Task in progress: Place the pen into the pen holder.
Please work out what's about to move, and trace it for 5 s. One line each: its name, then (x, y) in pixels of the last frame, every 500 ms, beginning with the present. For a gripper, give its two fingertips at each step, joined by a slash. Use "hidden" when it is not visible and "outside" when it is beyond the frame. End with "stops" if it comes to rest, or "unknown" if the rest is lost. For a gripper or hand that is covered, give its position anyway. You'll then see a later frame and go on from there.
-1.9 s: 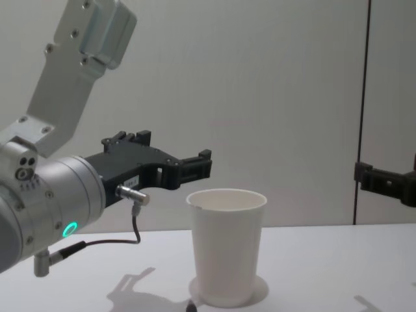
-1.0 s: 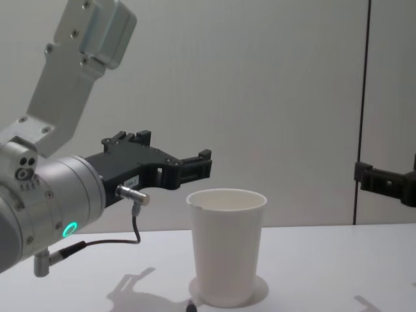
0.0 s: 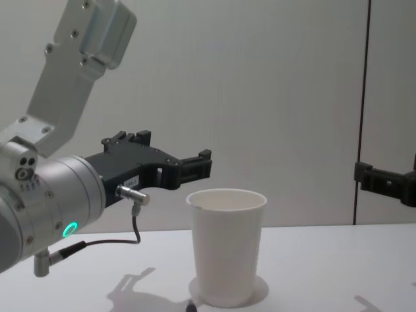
right gripper: (359, 171)/(415, 159) (370, 175)/(415, 163) (372, 185)/(410, 171) (339, 223)/(381, 203) (306, 261)/(352, 235) (277, 298)/(324, 257) (267, 311)/(318, 274) (272, 311)/(322, 295) (274, 311)/(323, 308) (274, 311)/(318, 311) (275, 311)/(313, 311)

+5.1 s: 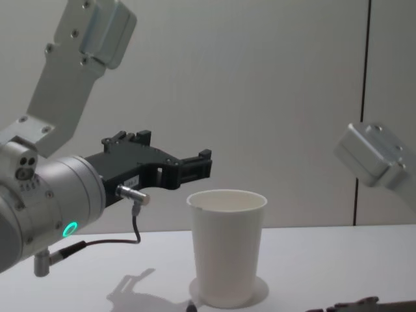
black marker pen with red ends: hidden hidden hidden hidden hidden hidden hidden hidden hidden (356, 306) (372, 229)
right gripper: (276, 311)/(312, 311) (278, 311)/(309, 311) (280, 311)/(307, 311) (283, 311)/(304, 311) (286, 311)/(301, 311) (288, 311)/(299, 311) (289, 311)/(298, 311) (291, 310)/(300, 309) (299, 299)/(309, 293) (307, 289)/(318, 277) (324, 213)/(335, 203)

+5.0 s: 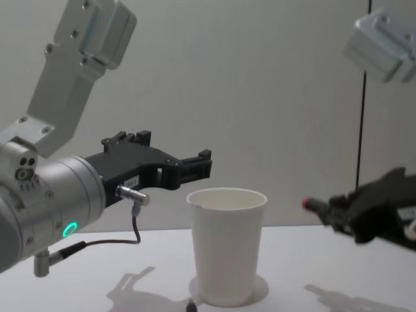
black marker pen with red ends: (372, 229) (373, 160) (342, 101) (298, 77) (255, 53) (288, 82) (301, 103) (284, 109) (263, 108) (247, 122) (236, 124)
right gripper: (324, 213)/(335, 203) (326, 144)/(338, 133) (296, 84)/(309, 72) (256, 58)/(269, 46) (216, 33)/(229, 20) (249, 57)/(264, 46) (265, 71)/(282, 63) (255, 71)/(273, 66) (236, 71)/(253, 67) (220, 87)/(237, 81) (209, 89)/(227, 83)

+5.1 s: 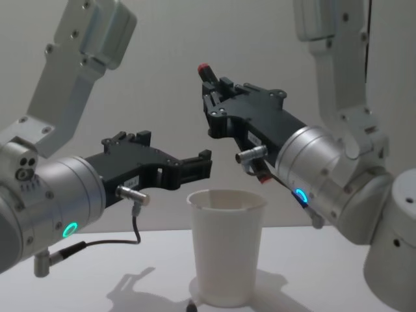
black marker pen with red ends: (234, 123) (230, 135) (227, 142) (220, 205) (218, 226) stops
right gripper: (207, 89)/(225, 83) (203, 100)/(220, 95) (200, 108)/(217, 103) (192, 112)/(220, 104) (179, 117)/(231, 101) (178, 114)/(238, 96) (228, 65)/(289, 52) (296, 21)/(359, 16) (317, 6)/(376, 2) (322, 0)/(384, 0) (324, 0)/(385, 0)

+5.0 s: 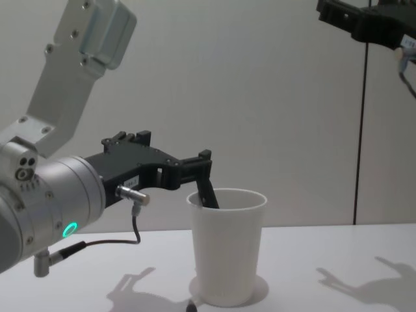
left gripper: (144, 136)/(206, 156) (144, 136)/(206, 156) (144, 136)/(206, 156) (144, 136)/(206, 156) (144, 136)/(206, 156) (143, 134)/(205, 154) (132, 114)/(199, 137) (119, 113)/(191, 135) (124, 155)/(200, 174) (144, 206)/(223, 225) (172, 247)/(250, 272)
right gripper: (324, 0)/(385, 0) (325, 0)/(385, 0) (325, 0)/(385, 0) (322, 2)/(382, 1) (327, 20)/(385, 20) (363, 68)/(408, 74) (401, 112)/(415, 119) (414, 130)/(415, 137) outside outside outside

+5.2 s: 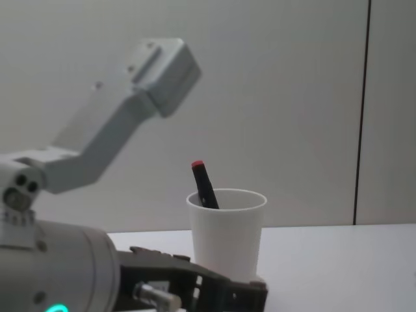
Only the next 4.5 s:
left gripper: (183, 263)/(261, 291) (176, 281)/(252, 300) (170, 299)/(244, 310) (162, 308)/(233, 311) (158, 311)/(227, 311) outside outside outside outside outside

